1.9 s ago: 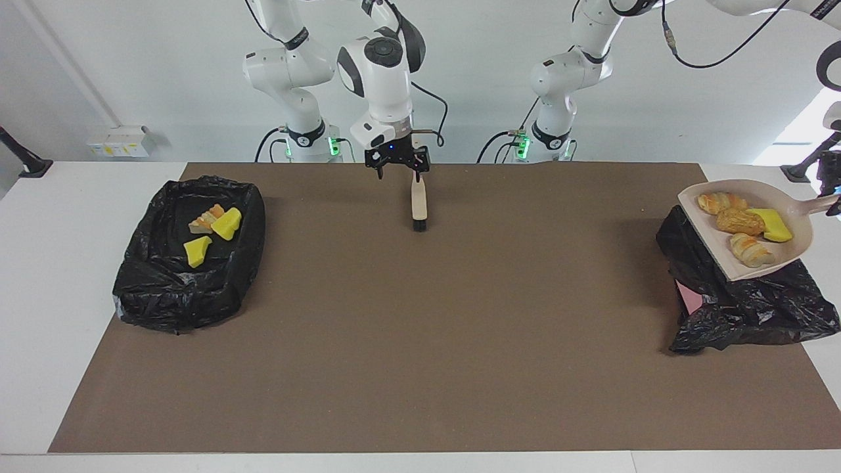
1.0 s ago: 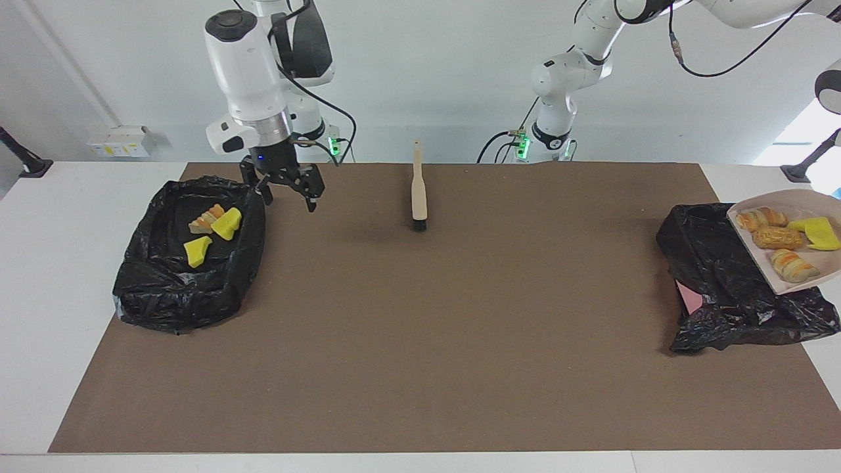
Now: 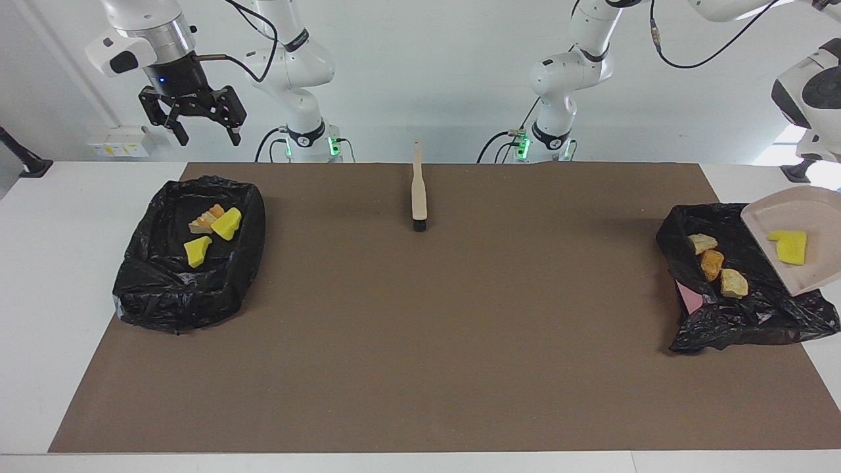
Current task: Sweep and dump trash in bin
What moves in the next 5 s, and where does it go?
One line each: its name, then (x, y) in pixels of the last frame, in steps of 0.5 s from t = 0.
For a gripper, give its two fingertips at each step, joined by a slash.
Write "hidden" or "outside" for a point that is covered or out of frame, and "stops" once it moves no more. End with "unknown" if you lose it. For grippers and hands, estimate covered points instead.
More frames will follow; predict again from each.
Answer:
beige dustpan: (807, 236) (813, 234) (809, 235) (806, 236) (800, 233) (795, 230) (780, 234) (723, 246) (664, 247) (607, 242) (551, 247)
yellow sponge piece: (788, 246) (793, 245) (776, 258) (762, 269) (770, 276) (778, 282) stops
robot's left gripper: outside outside outside outside outside outside (814, 171)/(832, 177) (737, 177)/(755, 179) (649, 185)/(665, 184) (575, 181)/(589, 180) (535, 188)/(549, 188)

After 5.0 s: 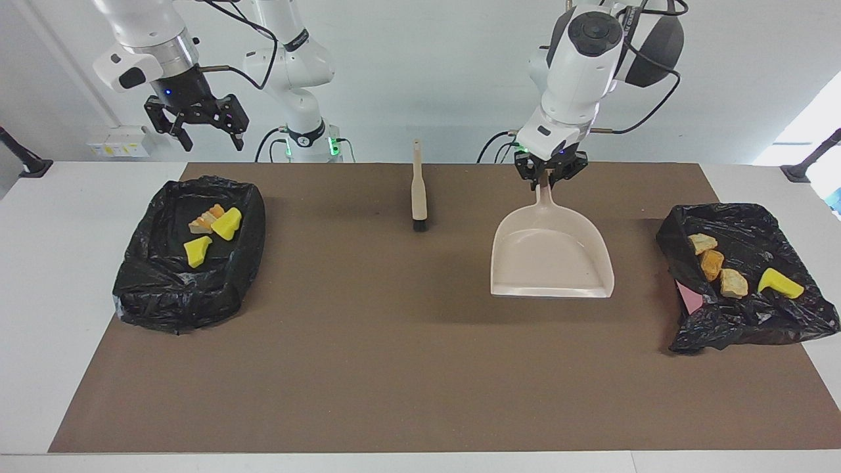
beige dustpan: (551, 247) (503, 279) (462, 301) (441, 307) stops
robot's left gripper: (535, 188)/(549, 188) (484, 224)/(497, 223) (455, 251)/(468, 251) (431, 258)/(443, 258) (431, 245)/(469, 243) (472, 246)/(513, 245) (537, 235)/(581, 237) (594, 225)/(639, 227) (668, 203)/(713, 201) (689, 194)/(734, 195) (681, 195)/(727, 196)

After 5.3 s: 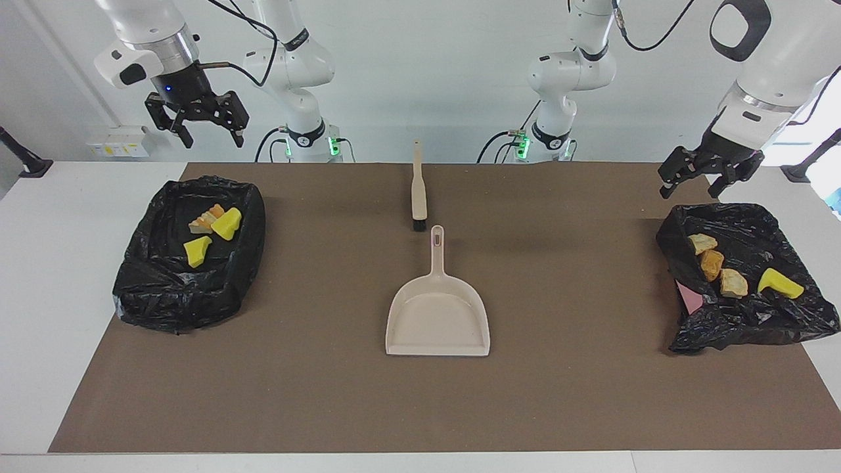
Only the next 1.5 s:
robot's left gripper: (670, 195)/(715, 194) (656, 178)/(701, 178) (648, 176)/(694, 176) (647, 171)/(693, 171)

